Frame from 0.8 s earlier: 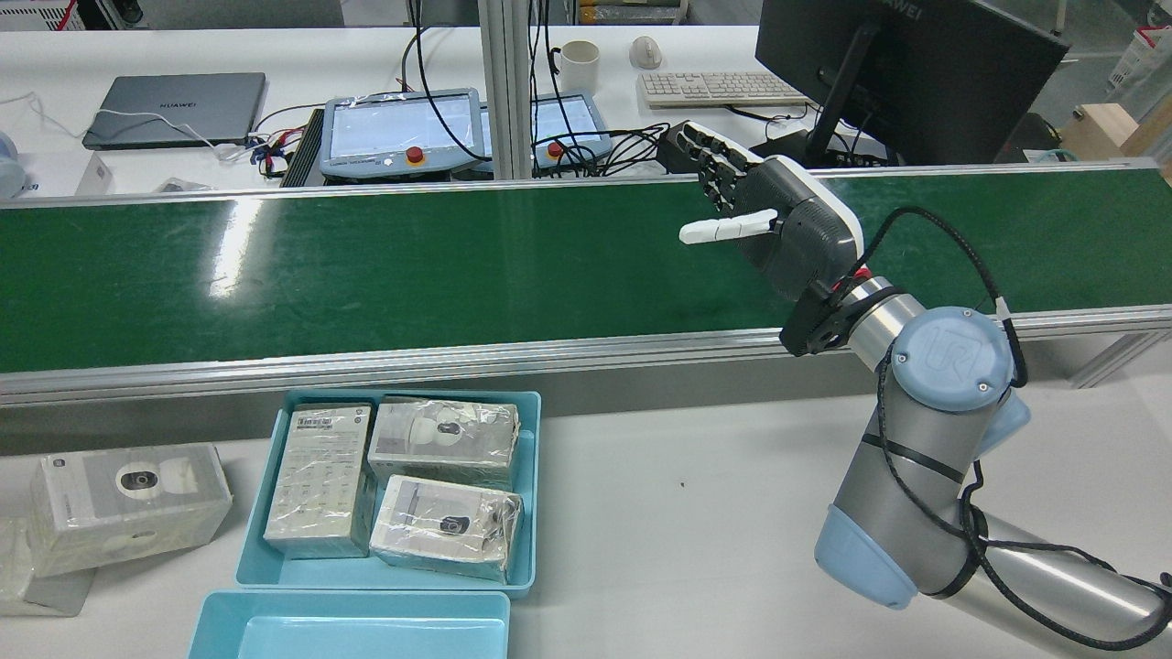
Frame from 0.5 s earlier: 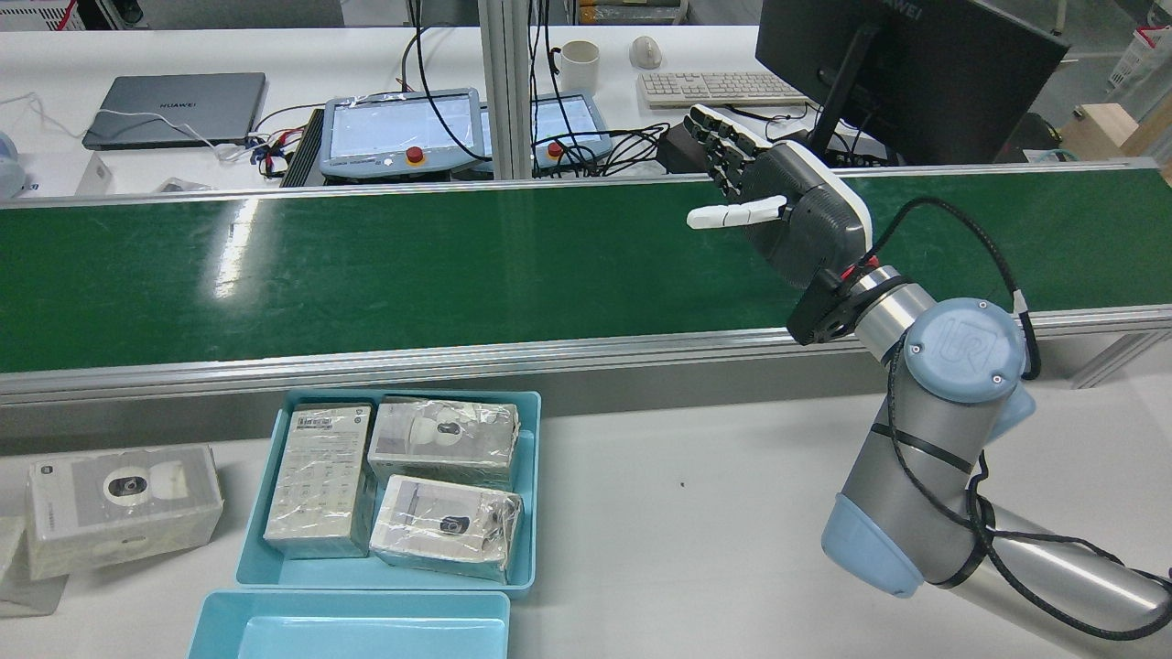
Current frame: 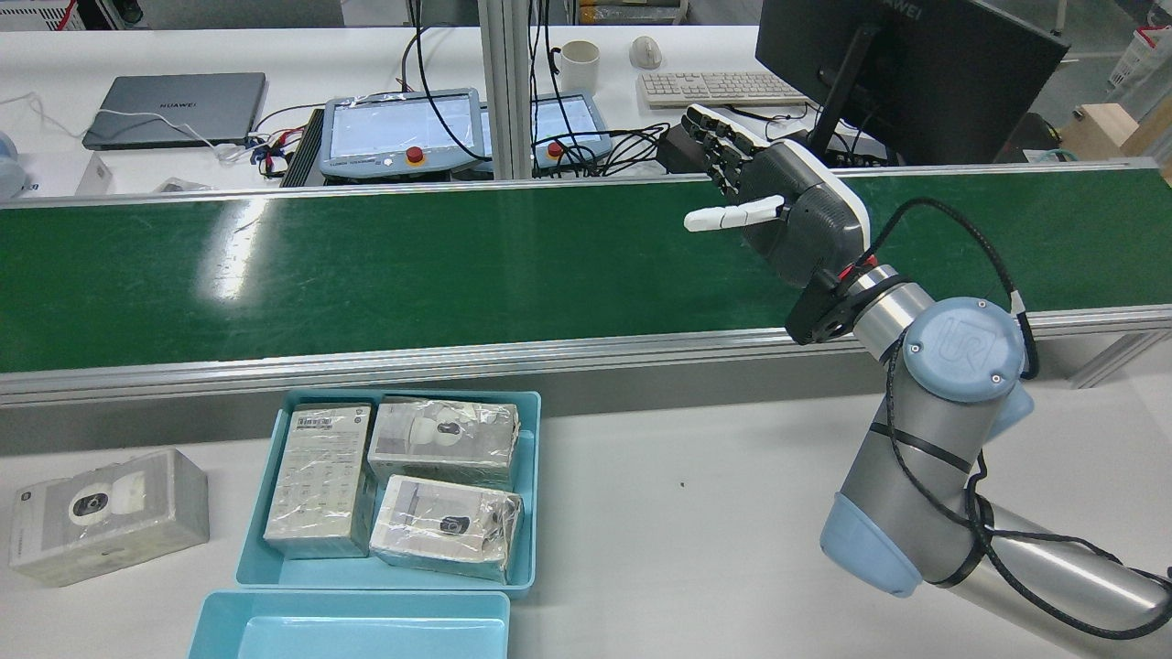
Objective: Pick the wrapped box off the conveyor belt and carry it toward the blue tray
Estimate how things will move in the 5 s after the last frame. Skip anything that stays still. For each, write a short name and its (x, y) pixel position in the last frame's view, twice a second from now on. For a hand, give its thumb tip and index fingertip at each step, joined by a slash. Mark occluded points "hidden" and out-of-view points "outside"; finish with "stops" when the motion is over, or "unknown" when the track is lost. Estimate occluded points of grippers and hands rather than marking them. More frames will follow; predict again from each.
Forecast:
plastic-wrapped white box: hidden hidden hidden (21, 250) (57, 244) (94, 237) (137, 233) (185, 231) (234, 229) (283, 226) (330, 224)
five-fingered robot hand: (685, 221)/(689, 110) (688, 221)/(691, 110) (692, 221)/(694, 110) (694, 222)/(695, 110) (692, 223)/(693, 111) (691, 225)/(691, 111) (689, 226)/(688, 113) (685, 228)/(682, 116) (682, 230)/(677, 118) (676, 233)/(676, 124) (674, 241)/(676, 133)

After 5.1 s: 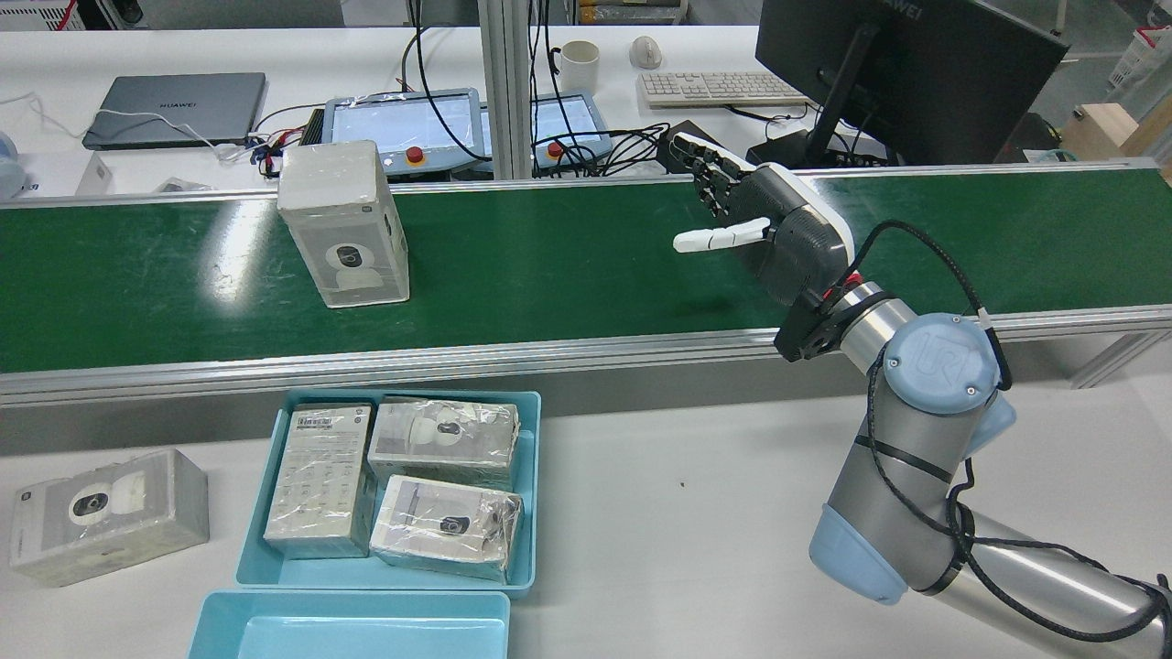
plastic-wrapped white box: (344, 223) (395, 222) (444, 220) (495, 218) (544, 216) (592, 215) (638, 213) (678, 211) (684, 210) (590, 193) (410, 302)
five-fingered robot hand: (674, 243)/(676, 135) (677, 234)/(679, 132) (687, 229)/(685, 128) (681, 236)/(681, 135) (683, 236)/(685, 137) (679, 239)/(682, 140) (676, 241)/(683, 144) (673, 243)/(678, 150) (671, 247)/(672, 152) (589, 234)/(593, 126) (421, 350)/(394, 219)

